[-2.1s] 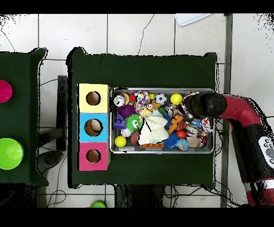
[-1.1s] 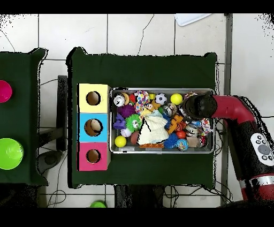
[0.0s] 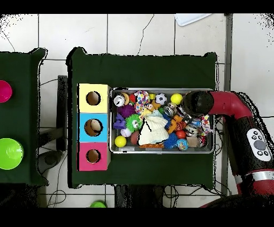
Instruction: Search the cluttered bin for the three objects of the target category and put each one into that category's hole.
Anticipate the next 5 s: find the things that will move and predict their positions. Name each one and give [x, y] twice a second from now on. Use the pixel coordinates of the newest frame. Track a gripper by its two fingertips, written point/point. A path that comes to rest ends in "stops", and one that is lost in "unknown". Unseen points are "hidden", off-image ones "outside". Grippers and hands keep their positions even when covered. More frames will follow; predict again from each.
blue and white crumpled wrapper: [187, 119] [188, 119] [192, 122] [193, 124] [186, 125] [178, 127] [166, 131] [151, 136] [136, 143] [122, 147] [108, 151]
gripper: [183, 106]/[185, 105] [184, 109]/[185, 108] [189, 114]/[190, 113] [190, 117]/[191, 116] [186, 117]/[187, 116] [179, 120]/[180, 119] [167, 125]/[168, 124] [153, 129]/[154, 128] [136, 133]/[137, 132] [120, 143]/[121, 141] [108, 143]/[109, 142]

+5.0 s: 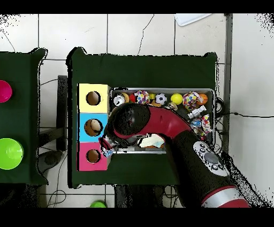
blue and white crumpled wrapper: [108, 151] [103, 148] [100, 138] [97, 130] [94, 129] [93, 127] [96, 127] stops
gripper: [108, 143]/[109, 142] [102, 141]/[104, 140] [103, 130]/[104, 130] [101, 124]/[102, 123] [95, 124]/[96, 123] [94, 119]/[96, 118] [94, 118]/[98, 116] [93, 120]/[101, 116] [92, 122]/[100, 118] [97, 127]/[105, 123] [108, 126]/[116, 122]

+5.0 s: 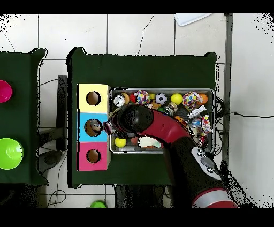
gripper: [108, 126]/[116, 122] [123, 120]/[131, 116] [137, 113]/[145, 109] [150, 110]/[158, 106] [163, 105]/[171, 101] [175, 100]/[182, 95] [186, 99]/[193, 94] [193, 105]/[200, 100] [194, 108]/[201, 102] [194, 110]/[200, 104] [192, 109]/[198, 103]

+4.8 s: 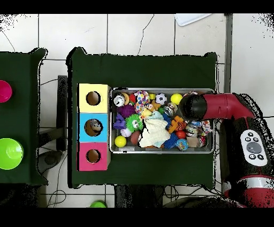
gripper: [193, 109]/[199, 104] [191, 110]/[197, 104] [193, 116]/[198, 110] [200, 115]/[205, 108] [204, 112]/[209, 105] [202, 114]/[207, 107] [201, 120]/[206, 114] [200, 123]/[206, 117] [196, 124]/[202, 118] stops

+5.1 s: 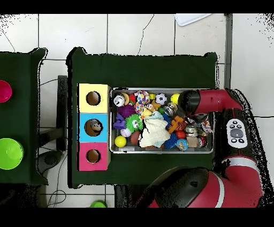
polka-dot crumpled paper: [205, 126] [203, 128] [202, 128] [202, 127] [202, 128] [203, 129] [203, 130] [204, 130] [204, 131] [204, 131] [202, 133]
gripper: [195, 121]/[201, 116] [200, 117]/[200, 117] [199, 117]/[199, 117] [193, 119]/[199, 114] [193, 120]/[199, 115] [199, 123]/[205, 118] [201, 124]/[207, 119] [201, 125]/[207, 120] [201, 125]/[206, 120] [201, 124]/[202, 124] [201, 125]/[202, 125]

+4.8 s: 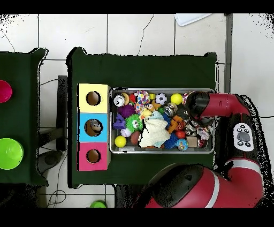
polka-dot crumpled paper: [203, 132] [199, 134] [194, 129] [187, 125] [178, 123] [167, 124] [157, 126] [151, 126] [136, 122] [125, 122] [120, 122]
crushed silver can: [190, 130] [184, 131] [193, 128] [197, 126] [197, 125] [197, 125] hidden hidden hidden hidden hidden
gripper: [201, 125]/[202, 124] [197, 125]/[197, 124] [192, 119]/[192, 119] [185, 115]/[186, 115] [177, 111]/[178, 111] [163, 112]/[164, 112] [152, 110]/[153, 110] [143, 109]/[143, 108] [132, 103]/[133, 103] [124, 102]/[125, 102] [123, 104]/[124, 104]

